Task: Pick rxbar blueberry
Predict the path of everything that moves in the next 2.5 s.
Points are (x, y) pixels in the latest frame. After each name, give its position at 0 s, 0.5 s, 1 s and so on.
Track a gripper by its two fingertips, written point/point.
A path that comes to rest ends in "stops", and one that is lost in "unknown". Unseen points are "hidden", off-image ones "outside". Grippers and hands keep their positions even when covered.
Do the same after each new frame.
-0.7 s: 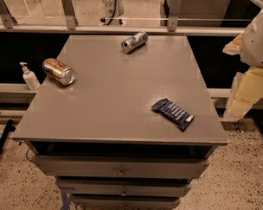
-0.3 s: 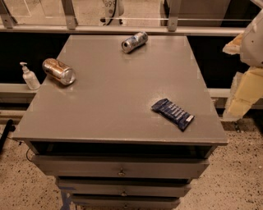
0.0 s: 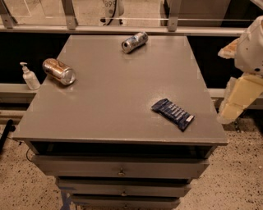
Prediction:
robot gripper: (219, 54)/(221, 121) (209, 67)/(205, 125) (199, 80)/(193, 127) (189, 93)/(183, 128) (180, 105)/(173, 128) (176, 107)/(171, 124)

